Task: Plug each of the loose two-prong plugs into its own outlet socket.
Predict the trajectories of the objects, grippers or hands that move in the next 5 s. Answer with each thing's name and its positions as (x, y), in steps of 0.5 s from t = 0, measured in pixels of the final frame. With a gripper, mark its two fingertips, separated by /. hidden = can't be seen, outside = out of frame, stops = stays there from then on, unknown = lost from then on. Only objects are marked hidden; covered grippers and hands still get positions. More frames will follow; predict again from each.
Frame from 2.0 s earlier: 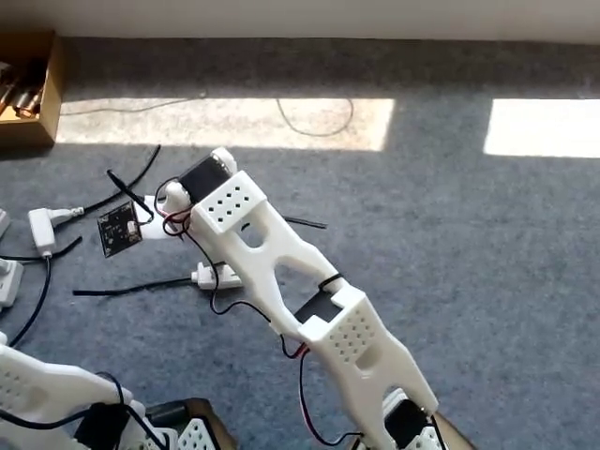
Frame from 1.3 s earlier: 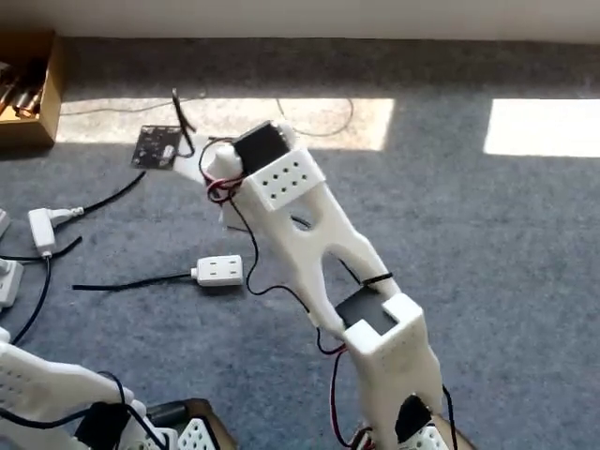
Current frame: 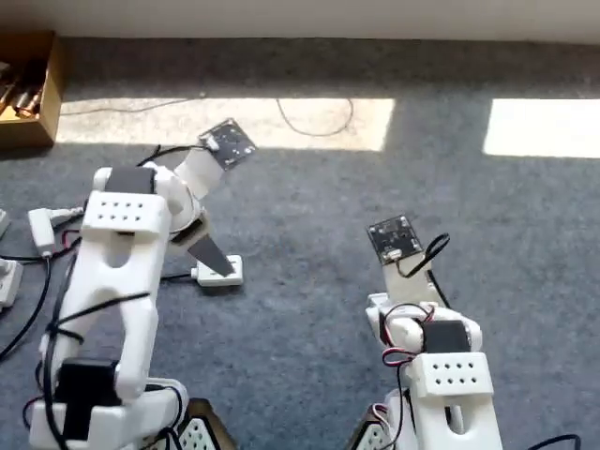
white outlet socket with black cord: (219, 271) (219, 271) (222, 274) (238, 271) (237, 270) (237, 270) (272, 282) (282, 288) stops
left gripper: (230, 274)/(169, 234) (218, 307)/(195, 251) (241, 295)/(225, 259) (249, 287)/(236, 256) (227, 278)/(219, 255) (230, 291)/(223, 257) (264, 310)/(257, 264) (260, 294)/(227, 258) (239, 252)/(167, 246) (241, 262)/(169, 256) (256, 262)/(186, 258)
right gripper: (385, 310)/(402, 304) (382, 309)/(399, 302) (382, 309)/(399, 302) (382, 309)/(399, 302) (382, 309)/(399, 302) (382, 309)/(399, 302) (382, 309)/(399, 302) (337, 300)/(352, 289) (261, 283)/(274, 268) (254, 289)/(268, 274) (260, 282)/(274, 267)

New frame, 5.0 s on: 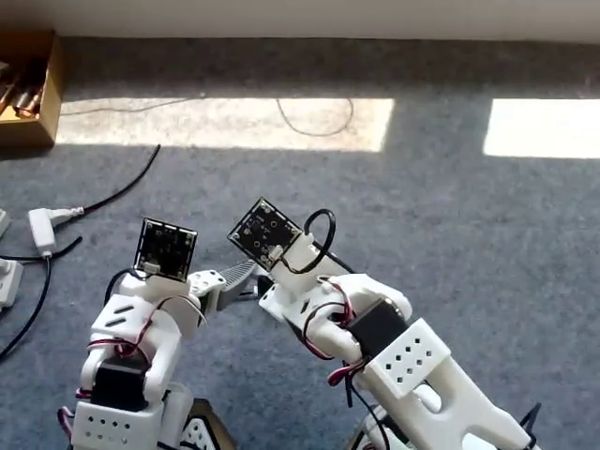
white two-prong plug with black cord: (264, 274) (264, 318) hidden hidden (258, 321) (262, 318) (272, 284) (270, 286) (278, 274) (282, 265) (284, 272)
left gripper: (256, 262)/(186, 258) (246, 258)/(180, 252) (216, 241)/(148, 245) (204, 233)/(136, 242) (204, 233)/(136, 242) (204, 233)/(136, 242) (249, 250)/(181, 241) (260, 263)/(193, 247) (267, 267)/(200, 251) (242, 251)/(173, 245) (207, 226)/(133, 237)
right gripper: (260, 282)/(274, 267) (266, 280)/(287, 261) (262, 323)/(282, 295) (251, 338)/(270, 308) (247, 329)/(267, 307) (255, 325)/(267, 310) (270, 299)/(284, 282) (272, 301)/(284, 283) (276, 288)/(289, 271) (279, 277)/(291, 261) (280, 280)/(286, 263)

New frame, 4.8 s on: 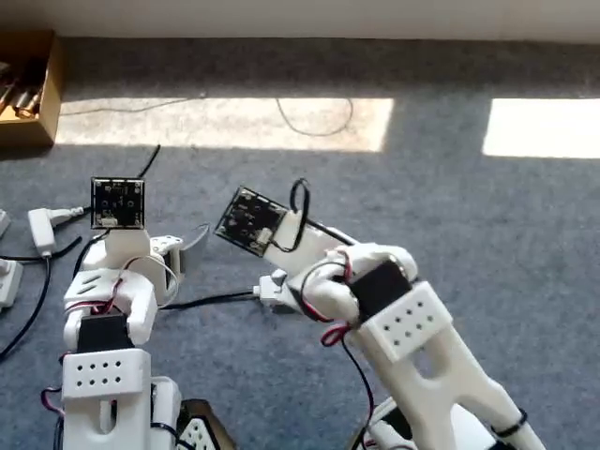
white two-prong plug with black cord: (284, 272) hidden hidden hidden (276, 278) hidden hidden hidden (271, 282) stops
left gripper: (208, 225)/(134, 236) (206, 227)/(132, 238) (204, 228)/(131, 239) (206, 230)/(133, 240) (206, 230)/(133, 240) (206, 230)/(133, 240) (206, 230)/(133, 240) (207, 234)/(135, 241) (221, 259)/(155, 249) (238, 317)/(192, 267) (269, 330)/(262, 266)
right gripper: (280, 283)/(291, 266) (279, 276)/(279, 258) (279, 272)/(272, 254) (281, 285)/(275, 267) (279, 286)/(273, 269) (280, 292)/(274, 276) (278, 294)/(271, 276) (274, 290)/(270, 265) (302, 240)/(314, 212) (452, 188)/(482, 186) (444, 305)/(466, 306)

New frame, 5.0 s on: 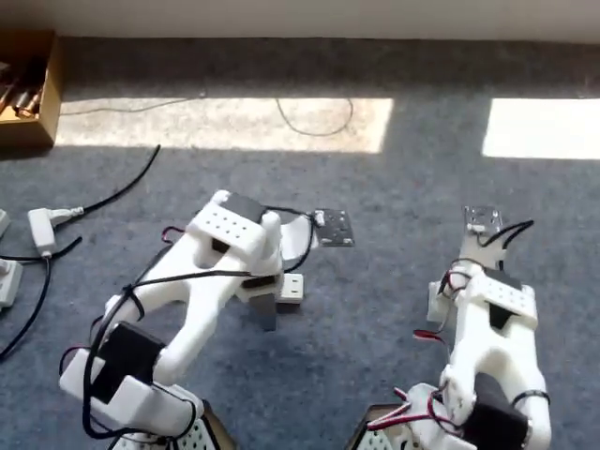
white outlet socket with black cord: (279, 288) (277, 278) hidden hidden hidden hidden hidden (25, 282) stops
white two-prong plug with black cord: (272, 283) (272, 268) hidden hidden hidden hidden (50, 287) stops
left gripper: (269, 330)/(262, 266) (278, 296)/(272, 263) (105, 204)/(86, 180) outside outside outside (139, 261)/(71, 258) (193, 291)/(147, 286) (200, 313)/(147, 308) (202, 326)/(148, 319) (202, 327)/(148, 321)
right gripper: (444, 305)/(466, 306) (440, 310)/(459, 311) (439, 309)/(457, 310) (405, 305)/(422, 303) (348, 281)/(364, 276) (369, 282)/(384, 277) (392, 285)/(405, 281) (411, 285)/(424, 283) (415, 279)/(428, 278) stops

